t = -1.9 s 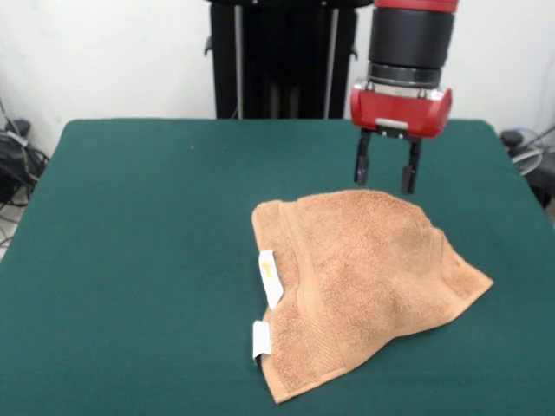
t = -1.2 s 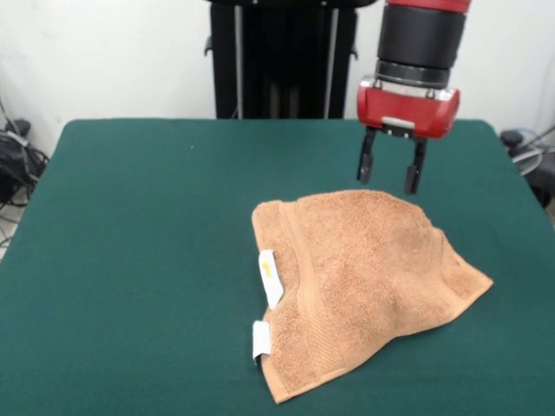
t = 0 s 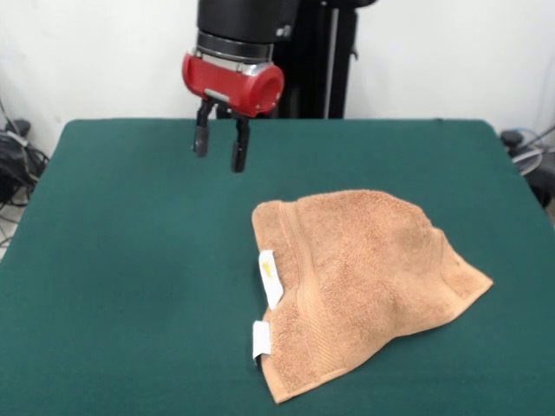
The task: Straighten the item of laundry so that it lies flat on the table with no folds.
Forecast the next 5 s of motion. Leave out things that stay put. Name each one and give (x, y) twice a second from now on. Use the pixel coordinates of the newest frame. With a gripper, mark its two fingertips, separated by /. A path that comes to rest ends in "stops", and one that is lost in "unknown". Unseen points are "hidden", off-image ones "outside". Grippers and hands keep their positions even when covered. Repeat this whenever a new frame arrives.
gripper: (238, 169)/(210, 157) (250, 174)/(221, 163) (277, 186)/(247, 176) (275, 194)/(246, 185) (273, 202)/(244, 192) (274, 207)/(244, 198) (274, 211)/(245, 201) (286, 222)/(257, 213) (290, 226)/(262, 217) (286, 232)/(257, 224) (295, 236)/(265, 228)

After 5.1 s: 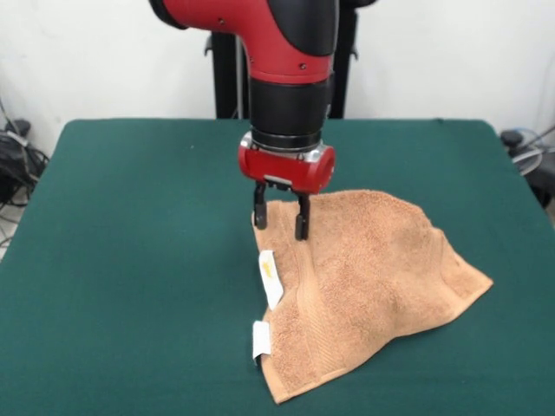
orange towel: (354, 279) (354, 279) (354, 279) (354, 279) (354, 279) (354, 279) (356, 280) (364, 281) (370, 280) stops
gripper: (298, 236)/(268, 228) (298, 239)/(267, 232) (288, 242)/(256, 234) (284, 240)/(253, 233) (278, 243)/(248, 236) (279, 246)/(250, 239) (292, 250)/(263, 244) (309, 250)/(280, 245) (312, 250)/(283, 245) (317, 248)/(288, 244) (329, 237)/(298, 233)

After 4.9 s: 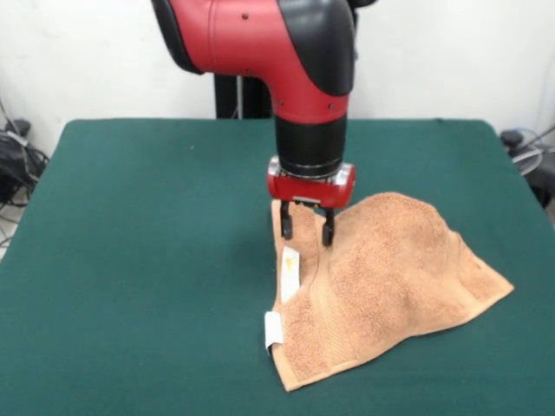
gripper: (325, 243)/(295, 238) (330, 232)/(298, 228) (327, 234)/(296, 230) (311, 236)/(281, 232) (299, 242)/(270, 238) (298, 251)/(269, 247) (298, 252)/(269, 247) (284, 250)/(284, 250) stops

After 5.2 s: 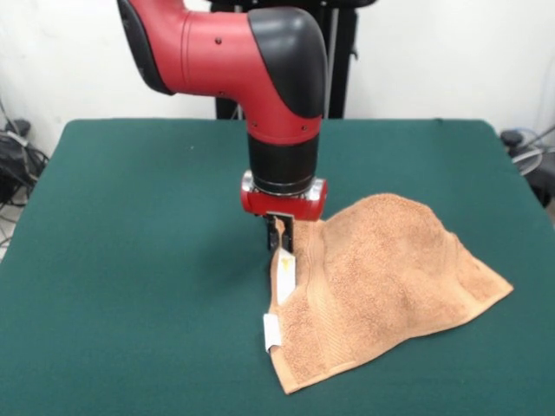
orange towel: (371, 282) (370, 282) (369, 282) (368, 282) (367, 282) (367, 282) (367, 282) (366, 282) (362, 281) (356, 280) (352, 280)
gripper: (283, 251)/(283, 251) (281, 251)/(281, 251) (278, 251)/(278, 251) (277, 251)/(277, 251) (277, 251)/(277, 251) (276, 250)/(276, 250) (276, 250)/(276, 250) (275, 250)/(275, 250) (265, 250)/(265, 250) (255, 248)/(255, 248) (248, 246)/(248, 246)

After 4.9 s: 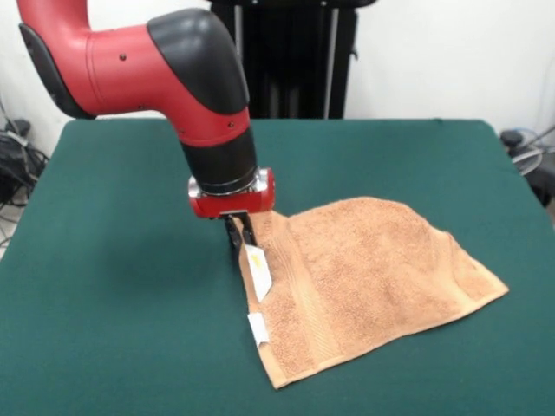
orange towel: (352, 280) (304, 276) (232, 271) (209, 269) stops
gripper: (248, 246)/(248, 246) (203, 242)/(203, 242) (119, 228)/(119, 228) (116, 226)/(85, 223) (119, 229)/(89, 227) (129, 226)/(98, 223) (158, 211)/(127, 210) (186, 202)/(156, 201) (189, 206)/(159, 206) (199, 215)/(168, 214) (204, 231)/(173, 231)

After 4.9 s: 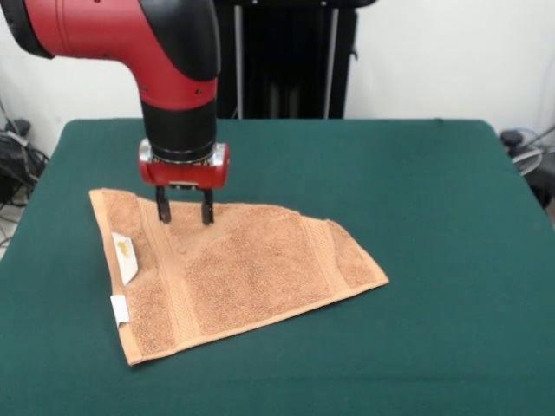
orange towel: (213, 270) (213, 270) (213, 271) (213, 271) (213, 271) (211, 273) (211, 275) (211, 274) (213, 270) (224, 262) (230, 256)
gripper: (206, 222)/(175, 221) (190, 247)/(158, 246) (160, 286)/(126, 283) (148, 307)/(113, 303) (156, 329)/(120, 325) (139, 344)/(128, 342) (134, 347)/(134, 347) (134, 347)/(134, 347) (138, 328)/(138, 328) (161, 292)/(161, 292) (183, 261)/(183, 261)

